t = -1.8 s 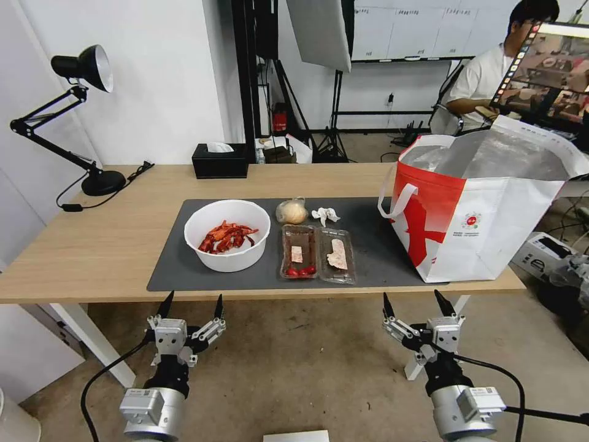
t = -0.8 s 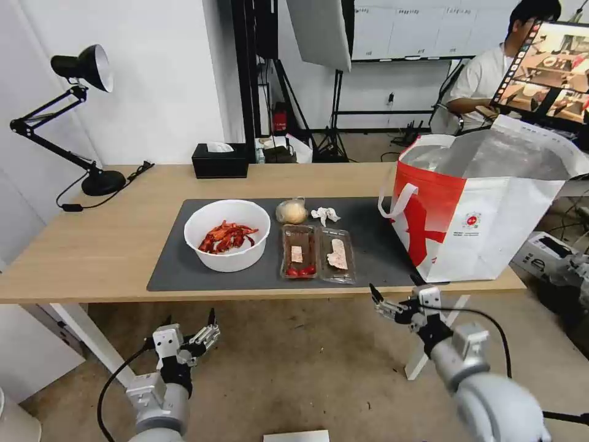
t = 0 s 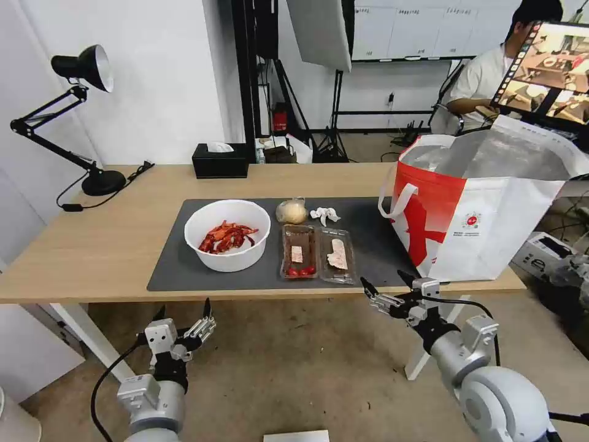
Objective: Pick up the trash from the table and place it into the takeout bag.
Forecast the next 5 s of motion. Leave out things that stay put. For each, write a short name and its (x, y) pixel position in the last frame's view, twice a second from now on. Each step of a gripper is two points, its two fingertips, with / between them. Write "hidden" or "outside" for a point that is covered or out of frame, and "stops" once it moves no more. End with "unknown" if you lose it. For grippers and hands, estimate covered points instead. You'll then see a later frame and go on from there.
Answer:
clear plastic clamshell food box: (318, 254) (318, 254) (318, 254) (318, 254) (318, 254) (318, 254) (318, 254) (318, 249) (314, 247) (307, 248) (300, 249)
robot's right gripper: (400, 272)/(363, 279) (390, 267)/(363, 254) (363, 283)/(359, 248) (348, 288)/(340, 254) (331, 287)/(321, 255) (325, 286)/(316, 254) (323, 282)/(314, 250) (332, 269)/(319, 240) (339, 253)/(320, 230) (301, 258)/(280, 236) (300, 252)/(280, 228)

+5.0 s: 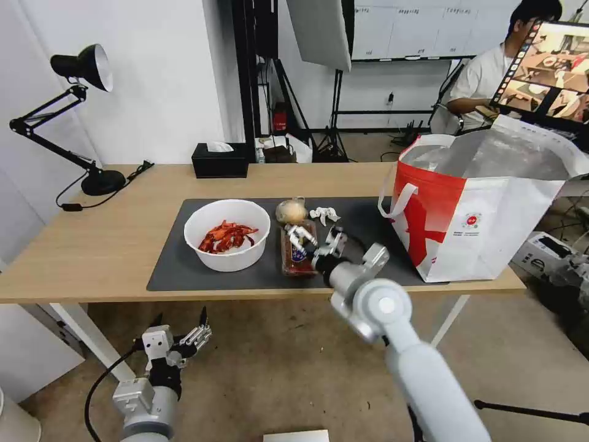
robot's left gripper: (160, 316)/(205, 308) (156, 312)/(202, 304) (156, 311)/(202, 302) (160, 306)/(205, 299) (184, 292)/(223, 285) (223, 288)/(250, 274) (231, 277)/(251, 258) (248, 272)/(269, 255) (260, 265)/(282, 247) (269, 266)/(293, 248) (274, 266)/(298, 248)
robot's right gripper: (300, 252)/(280, 228) (311, 194)/(282, 206) (298, 207)/(285, 214) (294, 220)/(294, 220) (299, 225)/(298, 225) (300, 229)/(300, 229) (293, 229)/(292, 229) (298, 232)/(298, 232) (302, 231)/(302, 231) stops

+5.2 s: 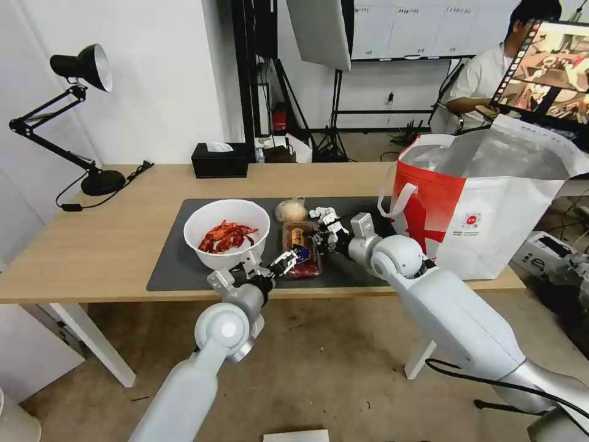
clear plastic clamshell food box: (302, 250) (303, 250) (301, 250) (297, 250) (304, 239) (299, 206) (319, 150) (366, 119) (433, 105) hidden hidden
robot's left gripper: (275, 264)/(299, 246) (277, 264)/(297, 250) (284, 261)/(291, 256) (287, 257)/(287, 257) (293, 243)/(293, 243) (287, 211)/(287, 211) (292, 156)/(293, 156) (367, 111)/(367, 111) (436, 101)/(436, 101) (446, 121)/(446, 122) (436, 111)/(464, 122)
robot's right gripper: (304, 233)/(304, 233) (305, 233)/(305, 233) (305, 234)/(305, 234) (305, 232)/(305, 232) (335, 199)/(323, 204) (386, 223)/(352, 235) (399, 298)/(360, 310) (393, 313)/(354, 326) (387, 315)/(348, 329) stops

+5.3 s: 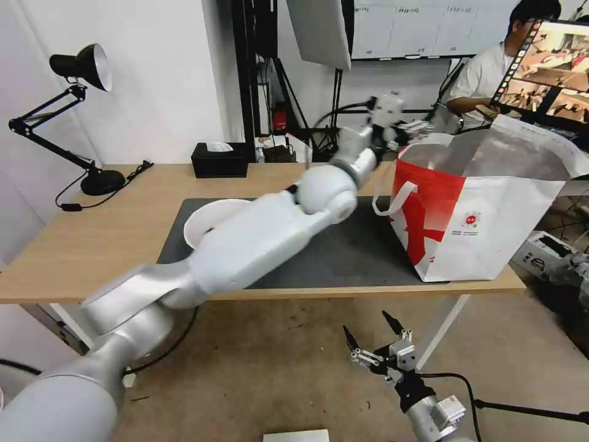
robot's left gripper: (397, 95)/(438, 109) (286, 125)/(328, 137) (200, 182)/(243, 193) (159, 256)/(205, 258) (161, 313)/(206, 316) (167, 308)/(212, 311) (170, 307)/(215, 311) (176, 302)/(220, 306) stops
robot's right gripper: (384, 313)/(346, 327) (386, 306)/(346, 320) (385, 305)/(345, 319) (386, 306)/(346, 319) (383, 307)/(343, 320) (383, 307)/(342, 320) (382, 307)/(342, 320) (381, 280)/(341, 293) (350, 221)/(315, 237) (340, 210)/(305, 215) (348, 207)/(314, 209)

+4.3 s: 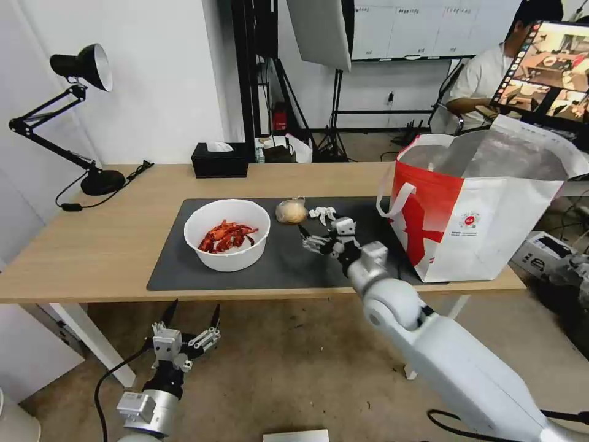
crumpled white tissue: (324, 215) (324, 215) (324, 215) (324, 215) (323, 215) (327, 213) (338, 189) (352, 152) (438, 107) (439, 117) hidden
robot's right gripper: (334, 214)/(300, 226) (347, 206)/(312, 210) (351, 207)/(317, 208) (347, 211)/(315, 213) (344, 211)/(313, 212) (338, 211)/(321, 211) (330, 205)/(329, 205) (354, 153)/(354, 153) (444, 109)/(444, 109) (450, 120)/(439, 120) (457, 130)/(417, 129)

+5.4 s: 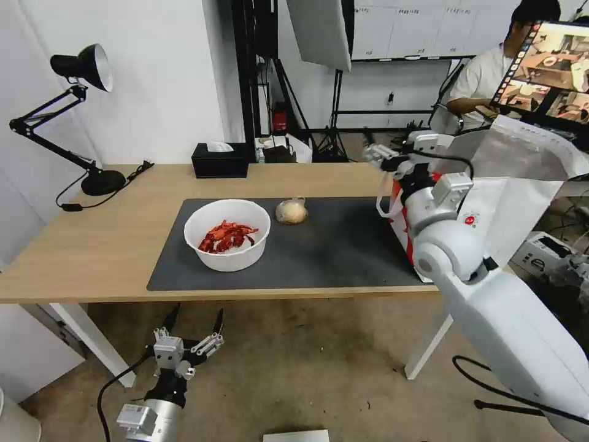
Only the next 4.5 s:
robot's right gripper: (401, 129)/(356, 133) (367, 221)/(334, 235) (372, 281)/(337, 293) (385, 292)/(346, 302) (382, 298)/(344, 308) (382, 303)/(343, 313) (374, 292)/(336, 301) (341, 211)/(305, 227) (309, 188)/(277, 200) (313, 192)/(283, 200)

